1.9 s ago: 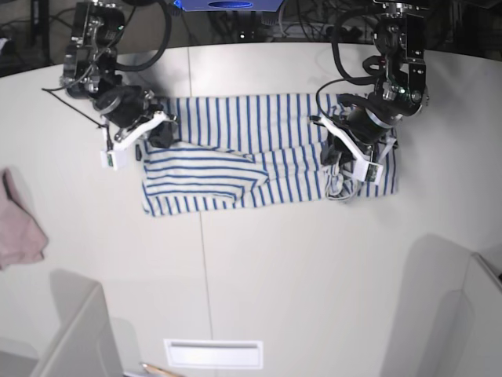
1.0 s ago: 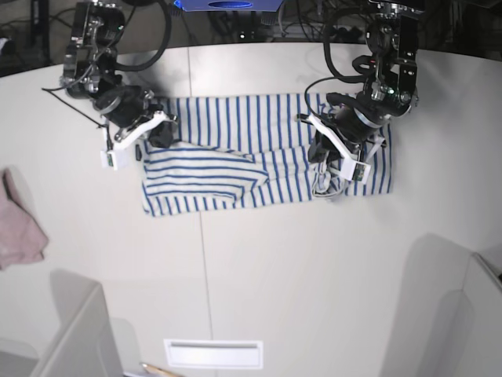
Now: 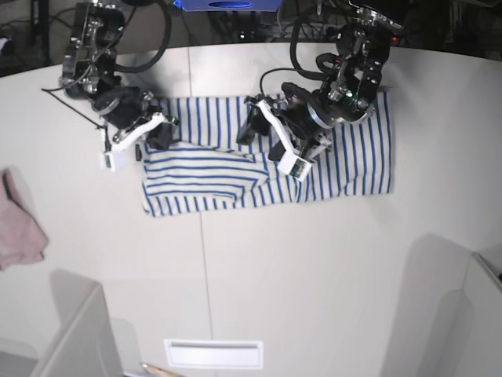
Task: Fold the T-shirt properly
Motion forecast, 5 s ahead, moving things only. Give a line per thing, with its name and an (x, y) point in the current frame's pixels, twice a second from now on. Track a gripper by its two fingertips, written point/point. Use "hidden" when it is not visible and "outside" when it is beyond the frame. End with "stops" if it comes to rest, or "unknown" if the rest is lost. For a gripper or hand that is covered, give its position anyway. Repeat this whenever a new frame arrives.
blue and white striped T-shirt: (265, 152) (265, 152) (265, 152) (263, 153) (262, 155) (264, 156) (282, 157) (297, 155) stops
robot's left gripper: (269, 154)/(242, 140) (452, 137)/(451, 137) (478, 114)/(478, 114) (450, 119)/(450, 119) (413, 136)/(413, 136) (352, 153)/(352, 153) (351, 156)/(351, 156) (358, 151)/(358, 151) (383, 147)/(383, 147) (445, 141)/(445, 141) (446, 141)/(446, 141)
robot's right gripper: (160, 152)/(160, 152) (153, 191)/(128, 181) (165, 173)/(142, 162) (189, 169)/(171, 159) (178, 169)/(175, 168) (192, 196)/(188, 194) (254, 180)/(250, 179) (303, 181)/(298, 180) (308, 173)/(297, 171) (344, 165)/(312, 164) (383, 141)/(353, 155)

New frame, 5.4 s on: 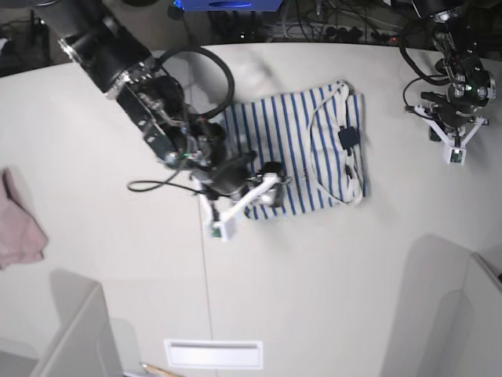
blue and white striped T-shirt: (296, 152) (296, 152) (296, 152) (296, 152) (296, 152) (296, 152) (295, 152) (292, 152) (285, 152) (276, 152) (266, 152)
robot's left gripper: (426, 137)/(426, 137) (390, 160)/(379, 156) (386, 143)/(356, 136) (363, 147)/(335, 140) (376, 154)/(350, 149) (358, 145)/(332, 139) (360, 159)/(331, 151) (343, 156)/(319, 152) (339, 154)/(334, 153) (317, 158)/(313, 154) (298, 179)/(296, 173)
robot's right gripper: (273, 208)/(247, 204) (169, 194)/(169, 194) (171, 189)/(171, 189) (171, 184)/(171, 184) (172, 180)/(172, 180) (173, 180)/(173, 180) (185, 177)/(185, 177) (183, 178)/(183, 177) (183, 178)/(183, 178) (145, 168)/(145, 167) (129, 161)/(129, 161)

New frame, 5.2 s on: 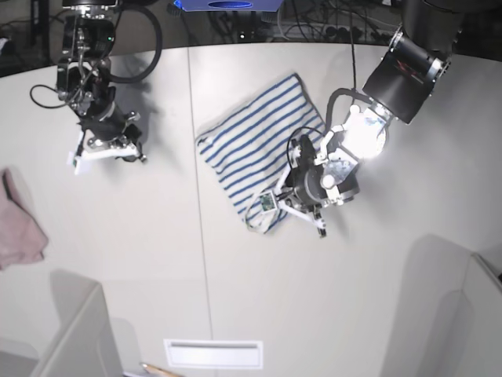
blue and white striped T-shirt: (263, 152) (258, 165) (222, 156) (225, 157) stops
robot's left gripper: (292, 189)/(291, 183) (270, 209)/(270, 203) (217, 203)/(217, 197) (220, 196)/(221, 190) (223, 224)/(231, 184) (216, 284)/(206, 229) (324, 206)/(323, 206) (407, 111)/(407, 111) outside outside outside
robot's right gripper: (130, 161)/(130, 161) (116, 164)/(116, 164) (142, 168)/(142, 168) (140, 160)/(140, 160) (140, 160)/(140, 160) (134, 157)/(134, 157) (101, 149)/(101, 149) (113, 79)/(113, 79) outside outside outside

